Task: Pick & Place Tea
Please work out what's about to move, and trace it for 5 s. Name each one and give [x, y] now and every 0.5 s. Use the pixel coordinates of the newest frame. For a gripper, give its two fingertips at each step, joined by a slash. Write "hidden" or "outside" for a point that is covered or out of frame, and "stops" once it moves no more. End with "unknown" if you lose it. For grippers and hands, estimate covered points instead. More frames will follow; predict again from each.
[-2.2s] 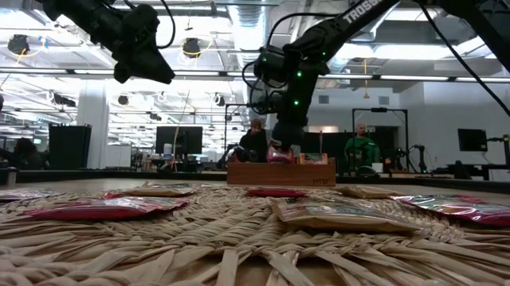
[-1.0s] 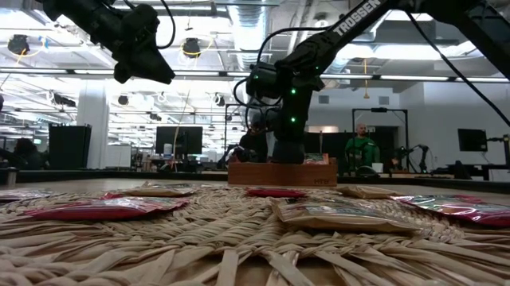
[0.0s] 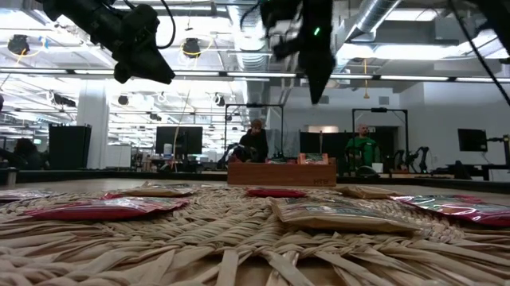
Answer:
red tea packet: [458, 209] [458, 209] [458, 209] [458, 209] [458, 209] [459, 208] [461, 207] [461, 207] [453, 200] [438, 197] [402, 111]
robot's left gripper: [172, 82]/[174, 77] [169, 84]/[171, 80] [169, 83]/[172, 77] [154, 98]/[157, 92] [153, 98]/[155, 93] [153, 97]/[154, 92] [152, 97]/[153, 92] [152, 97]/[152, 91] [151, 95]/[151, 90] [151, 94]/[151, 89] [158, 89]/[158, 83]
robot's right gripper: [315, 105]/[315, 102] [363, 78]/[359, 81] [418, 68]/[402, 79] [458, 121]/[422, 136] [452, 187]/[427, 192] [432, 189]/[415, 191] [437, 209]/[421, 208] [429, 213]/[421, 212] [424, 213]/[423, 213] [412, 180]/[412, 180] [382, 53]/[382, 53]

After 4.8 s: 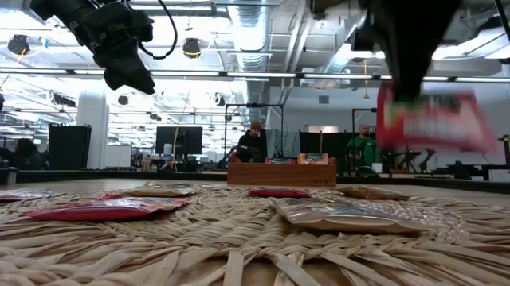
red tea packet: [433, 119] [354, 99] [300, 94] [286, 118] [279, 151] [280, 158] [280, 166] [280, 170] stops
robot's left gripper: [154, 92]/[154, 86] [162, 85]/[162, 79] [175, 72]/[175, 67] [174, 76]/[177, 71] [174, 77]/[176, 72] [174, 77]/[176, 72] [174, 77]/[176, 72] [173, 77]/[176, 72] [163, 88]/[165, 83] [154, 85]/[155, 79] [146, 74]/[147, 67]
robot's right gripper: [410, 100]/[410, 100] [320, 47]/[320, 47] [299, 86]/[299, 86] [281, 107]/[281, 107] [275, 140]/[275, 140] [274, 147]/[274, 147] [274, 149]/[273, 148] [285, 139]/[283, 133] [288, 73]/[285, 80] [276, 65]/[271, 75] [282, 131]/[278, 137]

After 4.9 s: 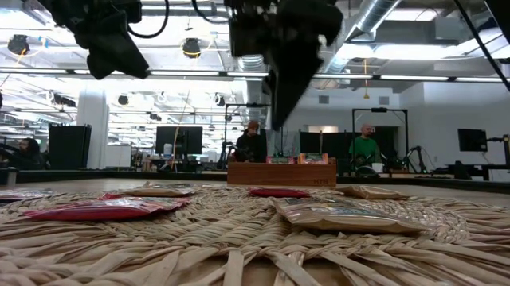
red tea packet: [279, 192] [279, 192] [279, 192] [276, 192] [270, 190] [265, 188] [264, 188] [278, 172] [276, 133] [277, 126] [280, 125]
red tea packet: [107, 209] [107, 209] [107, 209] [102, 210] [91, 211] [84, 211] [84, 211] [124, 206] stops
robot's left gripper: [147, 76]/[148, 69] [143, 67]/[143, 59] [148, 65]/[148, 57] [156, 82]/[157, 75] [161, 85]/[163, 77] [162, 84]/[163, 77] [163, 84]/[164, 78] stops
robot's right gripper: [281, 120]/[277, 128] [281, 150]/[276, 155] [287, 169]/[283, 171] [283, 168]/[280, 171] [281, 200]/[279, 200] [283, 202]/[282, 201] [283, 202]/[283, 202] [282, 165]/[282, 165] [278, 112]/[278, 112] [277, 98]/[277, 98] [282, 109]/[282, 109]

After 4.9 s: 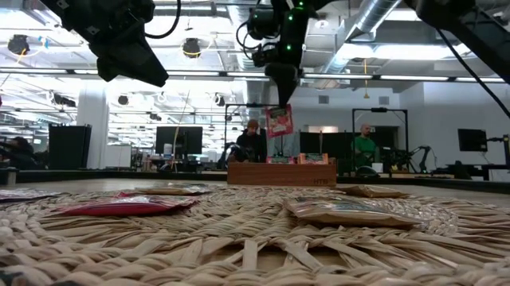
red tea packet: [279, 121] [284, 140] [288, 159] [286, 157] [285, 151] [285, 151] [284, 154] [283, 142] [283, 136] [285, 140] [287, 146]
robot's right gripper: [281, 107]/[281, 107] [280, 129]/[280, 129] [282, 146]/[282, 146] [278, 145]/[278, 145] [283, 138]/[283, 138] [278, 137]/[278, 137] [277, 140]/[277, 140] [277, 132]/[277, 132] [283, 111]/[283, 111] [289, 125]/[289, 125] [288, 134]/[288, 134]

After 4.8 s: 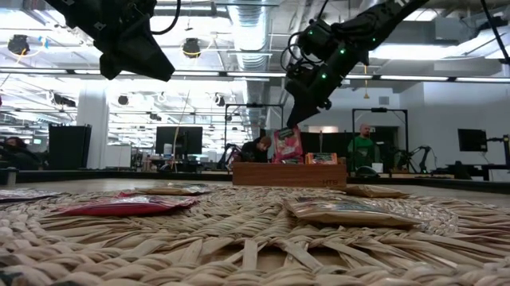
red tea packet: [287, 143] [286, 150] [285, 157] [286, 161] [287, 166] stops
robot's left gripper: [171, 78]/[174, 72] [172, 77]/[175, 71] [172, 77]/[175, 71] [172, 77]/[175, 71] [172, 77]/[175, 71] [170, 77]/[171, 70] [155, 76]/[153, 66] [188, 86]/[187, 72] [228, 22]/[230, 3] [225, 29]/[230, 12] [246, 91]/[254, 73]
robot's right gripper: [287, 126]/[287, 126] [284, 143]/[284, 143] [283, 140]/[283, 140] [290, 145]/[290, 145] [289, 146]/[292, 146] [307, 105]/[310, 108] [372, 57]/[375, 60] [417, 65]/[420, 67] [390, 70]/[390, 72] [385, 53]/[383, 61] [403, 56]/[399, 65]

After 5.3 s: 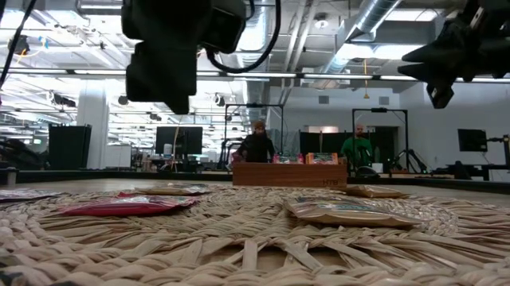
red tea packet: [127, 206] [127, 206] [127, 206] [127, 206] [127, 206] [126, 206] [139, 203] [161, 192] [177, 182] stops
robot's left gripper: [181, 110]/[186, 93] [174, 113]/[178, 84] [171, 118]/[173, 90] [177, 129]/[174, 93] [173, 172]/[174, 159] [155, 198]/[152, 195] [165, 197]/[164, 198] [165, 194]/[166, 194] [193, 154]/[193, 154] [185, 152]/[185, 152] [183, 152]/[183, 152]

